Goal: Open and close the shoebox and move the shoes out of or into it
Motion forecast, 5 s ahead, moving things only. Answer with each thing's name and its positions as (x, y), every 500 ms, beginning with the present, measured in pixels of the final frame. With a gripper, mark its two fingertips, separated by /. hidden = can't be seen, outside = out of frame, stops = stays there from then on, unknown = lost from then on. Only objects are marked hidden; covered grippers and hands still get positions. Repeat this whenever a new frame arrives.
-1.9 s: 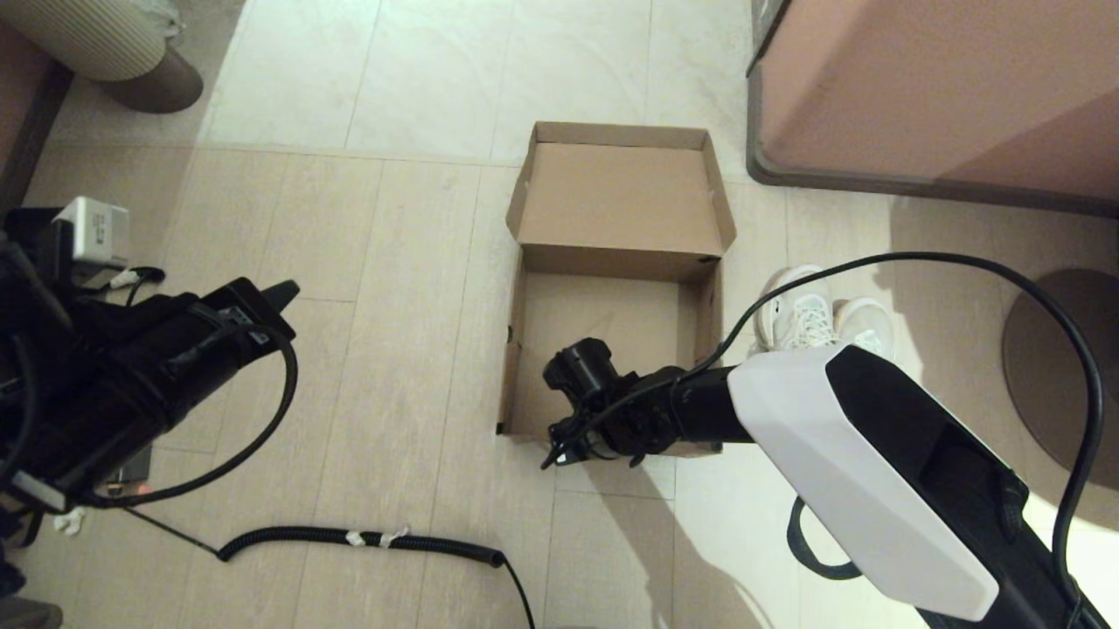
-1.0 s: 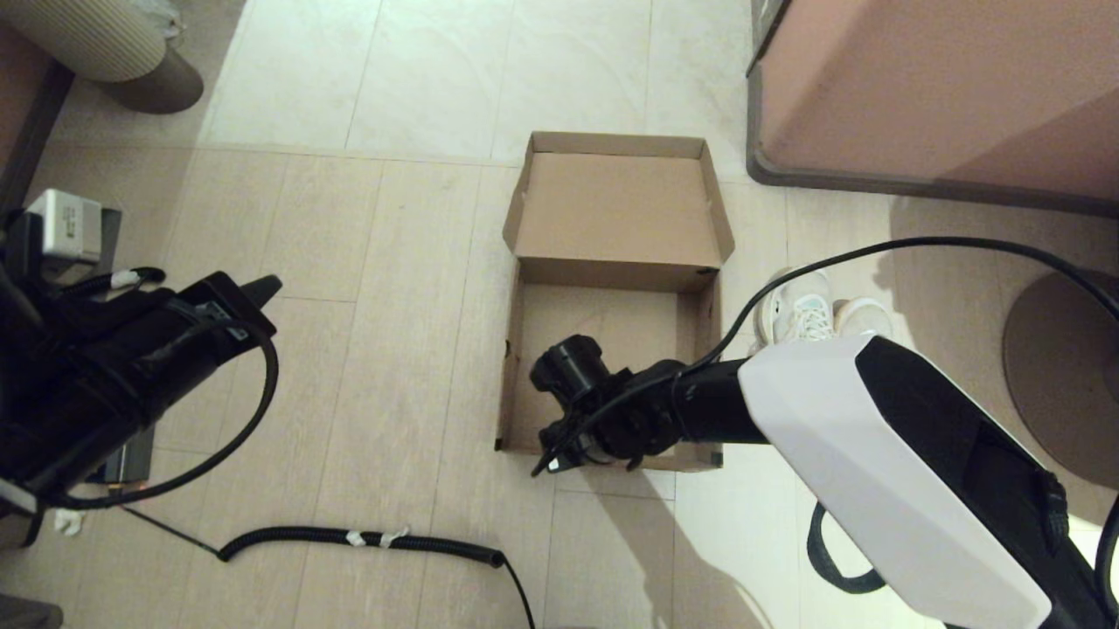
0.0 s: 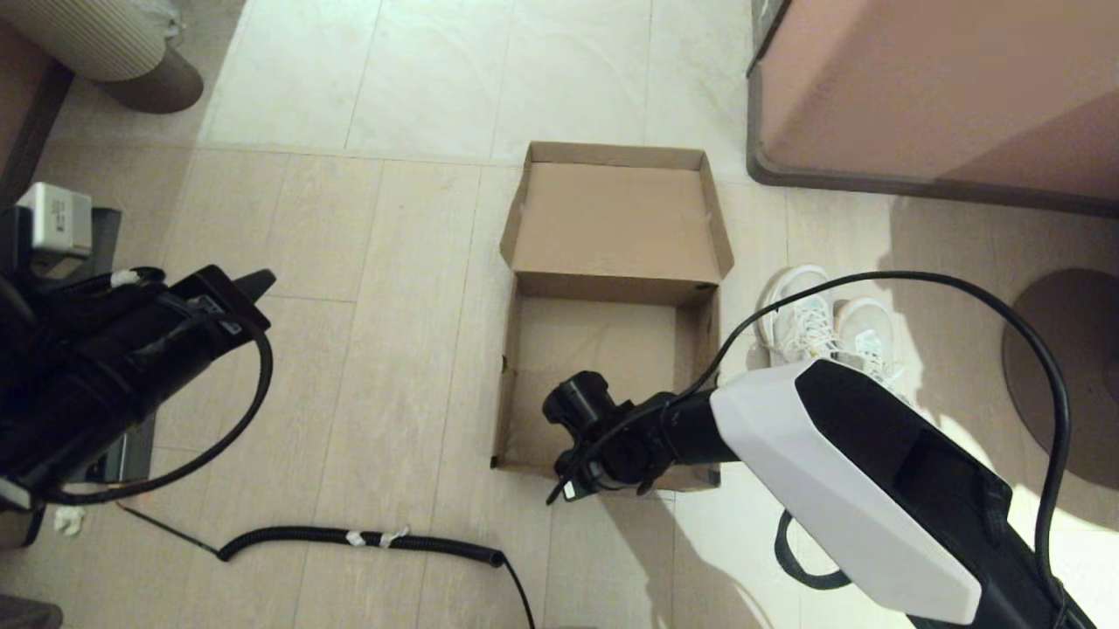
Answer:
brown cardboard shoebox: (610, 316) (610, 339) (610, 341) (610, 341) (610, 341) (608, 362) (609, 376) stops
robot's left gripper: (265, 284)/(268, 283) (260, 281)/(262, 280) (263, 285)/(265, 284) (261, 281)/(264, 280) (251, 272)/(254, 271) (233, 255)/(236, 253) (225, 253)/(227, 251) (335, 262)/(338, 261) (441, 233)/(443, 232) (482, 252)/(483, 251) (492, 272)/(494, 271)
robot's right gripper: (583, 474)/(585, 473) (579, 517)/(581, 516) (582, 494)/(585, 493) (584, 458)/(586, 458) (587, 494)/(589, 493) (588, 528)/(590, 528) (585, 549)/(588, 548) (623, 414)/(626, 413) (755, 274)/(757, 274) (756, 260)/(758, 261) (724, 290)/(726, 291)

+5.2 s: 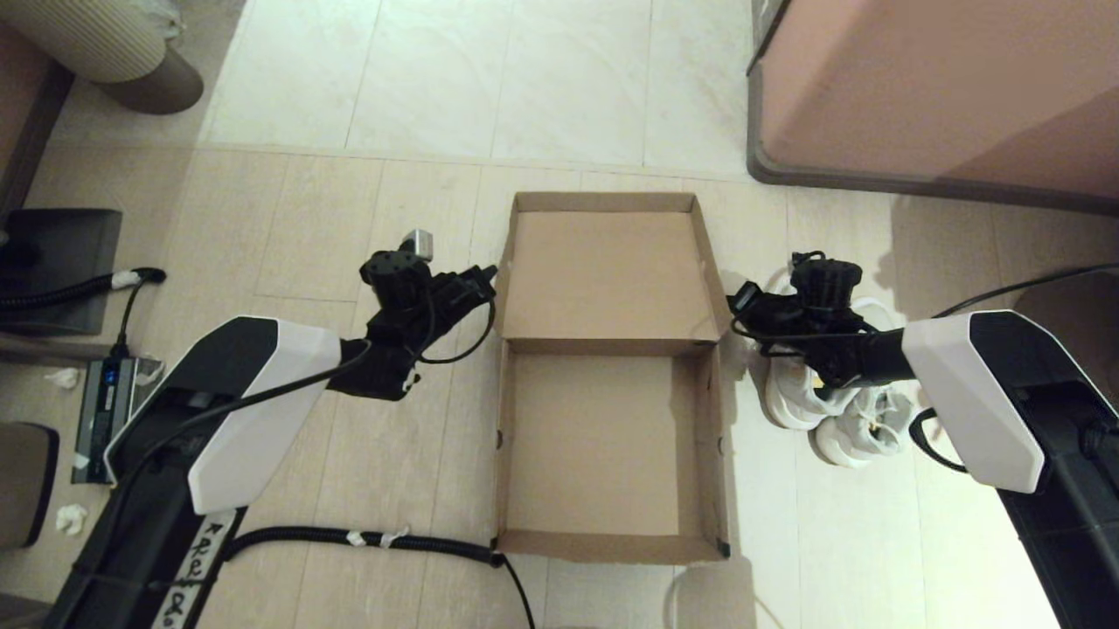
robot's left gripper: (496, 274)/(497, 274) (507, 285)/(508, 285) (513, 292)/(514, 291) (515, 293)/(516, 293) (497, 246)/(499, 246) (458, 265)/(460, 264) (476, 314)/(477, 314) (493, 300)/(494, 299) (505, 294)/(506, 292) (510, 296)/(510, 295) (525, 313)/(526, 311)
robot's right gripper: (716, 295)/(717, 296) (699, 300)/(700, 302) (703, 287)/(703, 289) (706, 297)/(705, 298) (702, 304)/(702, 306) (700, 304)/(700, 306) (700, 303)/(700, 305) (699, 312)/(699, 313) (697, 323)/(697, 324) (693, 338)/(694, 339) (690, 337)/(690, 339)

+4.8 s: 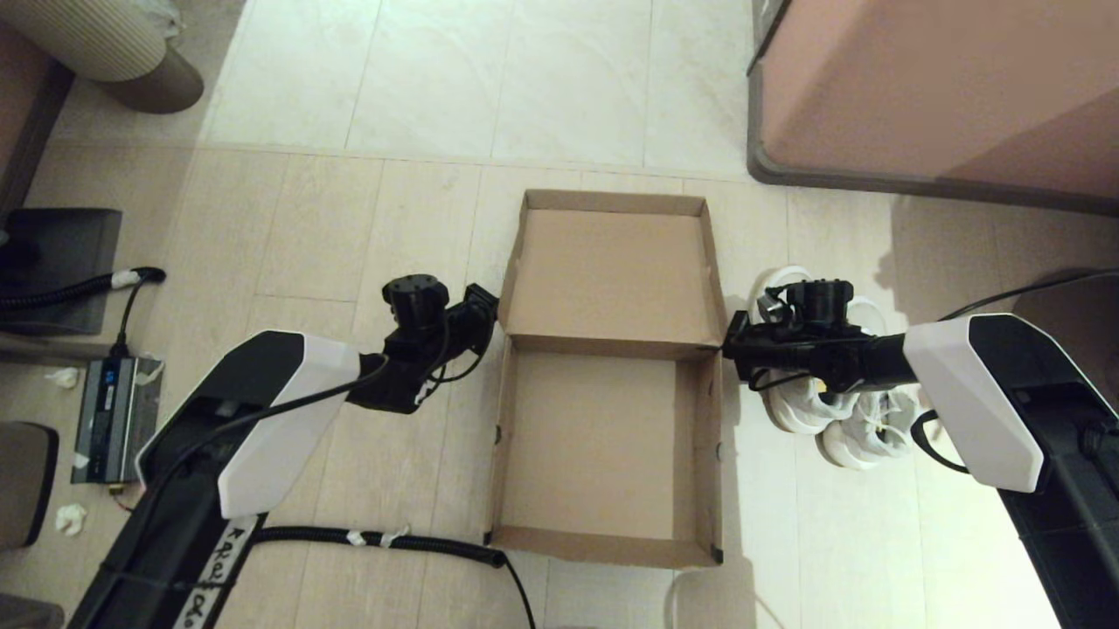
robot's left gripper: (516, 307)/(516, 305) (528, 321)/(529, 320) (520, 346)/(520, 345) (519, 347)/(519, 346) (521, 337)/(522, 336) (522, 338)/(523, 337) (521, 339)/(522, 338) (514, 331)/(515, 329) (481, 328)/(482, 327) (446, 309)/(447, 308) (341, 290)/(343, 289)
robot's right gripper: (691, 337)/(691, 339) (689, 337)/(690, 339) (690, 339)/(690, 340) (705, 330)/(706, 331) (704, 305)/(705, 307) (701, 295)/(701, 296) (704, 296)/(704, 298) (703, 333)/(703, 334) (721, 345)/(721, 346) (764, 324)/(765, 325) (873, 339)/(913, 353)

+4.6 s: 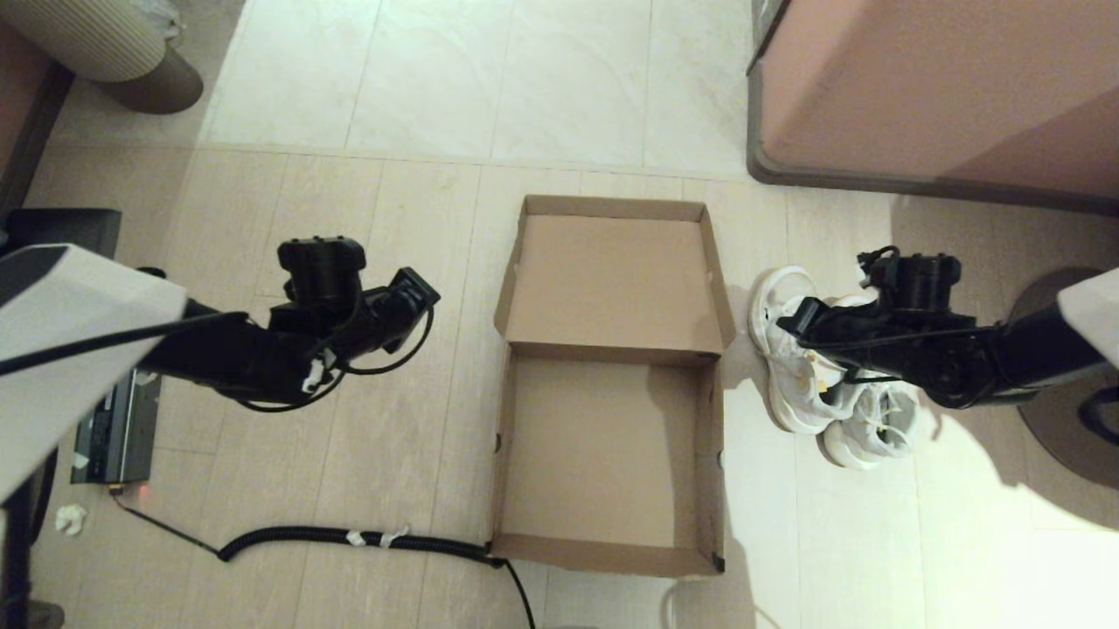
white sneaker: (801, 351) (801, 351) (801, 351) (800, 352) (800, 354) (799, 356) (798, 359) (795, 366) (821, 386) (815, 382) (809, 379)
white sneaker: (864, 384) (864, 384) (864, 384) (863, 384) (862, 383) (860, 383) (860, 383) (862, 390) (894, 418) (895, 410) (897, 402)
robot's left gripper: (432, 303)/(433, 302) (314, 291)/(316, 289) (268, 259)/(270, 258) (261, 290)/(264, 289) (261, 299)/(263, 298) (248, 308)/(251, 307) (236, 307)/(238, 306) (227, 304)/(229, 303) (219, 286)/(222, 285) (211, 326)/(213, 325) (218, 331)/(221, 330)
robot's right gripper: (781, 320)/(782, 321) (894, 349)/(945, 365) (875, 368)/(942, 390) (860, 390)/(930, 415) (838, 396)/(906, 421) (806, 394)/(870, 416) (803, 399)/(865, 420) (814, 405)/(841, 415) (871, 423)/(892, 431) (956, 415)/(981, 425) (867, 429)/(889, 427)

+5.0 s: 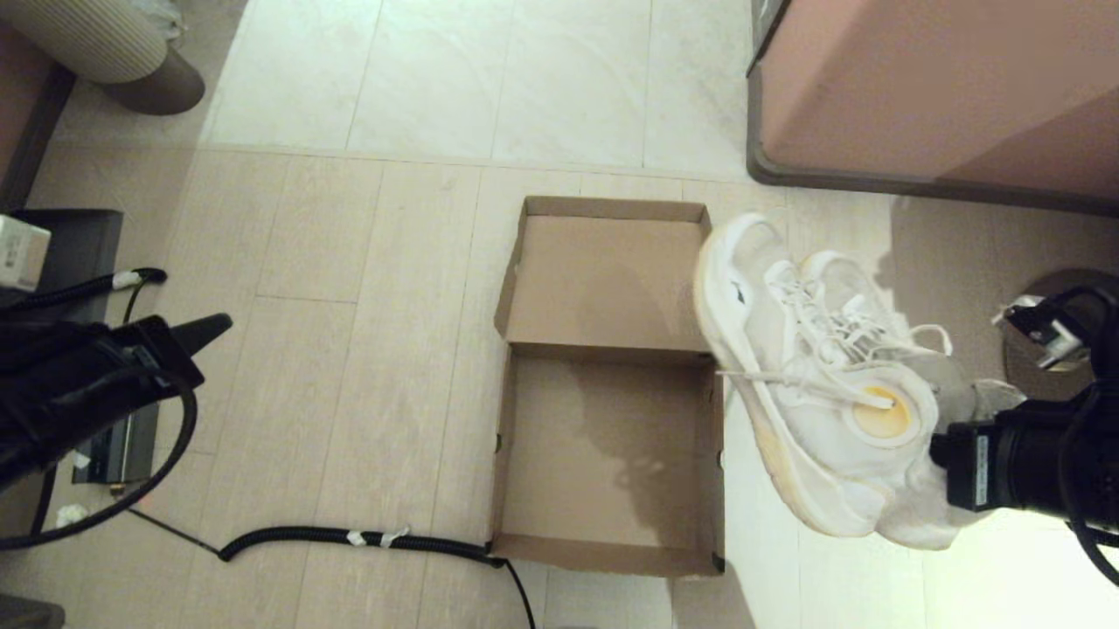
white sneaker: (809, 379) (724, 429) (639, 480) (593, 506) (580, 505) (576, 502) (578, 501) (580, 493) (583, 475) (586, 460) (586, 460)
white sneaker: (897, 402) (806, 434) (715, 466) (666, 487) (654, 494) (654, 494) (661, 486) (666, 475) (667, 460) (668, 447) (668, 447)
robot's left gripper: (218, 331)/(221, 330) (276, 292)/(278, 292) (300, 290)/(302, 289) (282, 262)/(285, 261) (257, 239)/(260, 238) (241, 254)/(244, 253) (236, 262)/(239, 262) (242, 248)/(245, 248) (257, 248)/(260, 248) (307, 265)/(310, 265) (376, 240)/(378, 240)
robot's right gripper: (867, 429)/(889, 427) (744, 489)/(767, 478) (678, 531)/(698, 519) (644, 529)/(663, 518) (630, 536)/(648, 527) (612, 525)/(641, 513) (609, 526)/(658, 505) (625, 487)/(682, 465) (628, 454)/(690, 435) (661, 438)/(727, 428) (748, 328)/(777, 335)

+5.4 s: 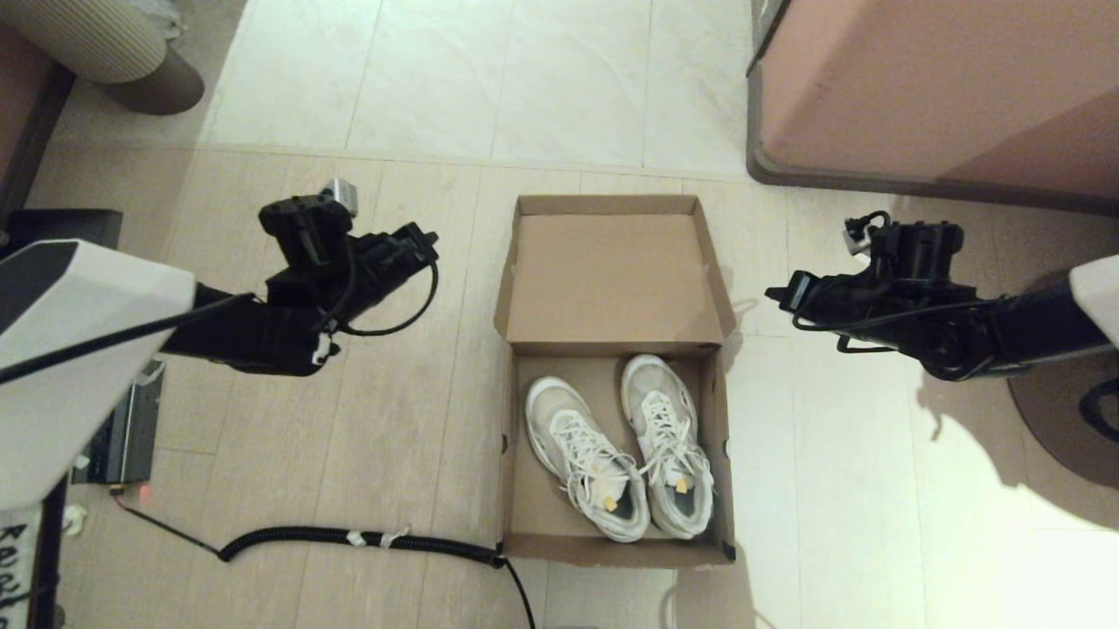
brown cardboard shoebox: (617, 381) (617, 381) (617, 379) (617, 376) (617, 372) (617, 358) (613, 341) (608, 328) (605, 327) (604, 331) (608, 346)
robot's left gripper: (432, 244)/(434, 243) (470, 255)/(471, 254) (493, 271)/(495, 270) (502, 283)/(504, 282) (510, 287)/(511, 286) (502, 247)/(503, 246) (498, 212)/(500, 211) (492, 180)/(493, 179) (452, 125)/(454, 124) (381, 116)/(383, 115) (422, 184)/(422, 182)
robot's right gripper: (768, 289)/(769, 290) (737, 292)/(738, 293) (712, 304)/(713, 306) (704, 290)/(704, 292) (701, 289)/(700, 290) (702, 291)/(702, 293) (706, 280)/(705, 282) (706, 272)/(706, 274) (705, 272)/(704, 274) stops

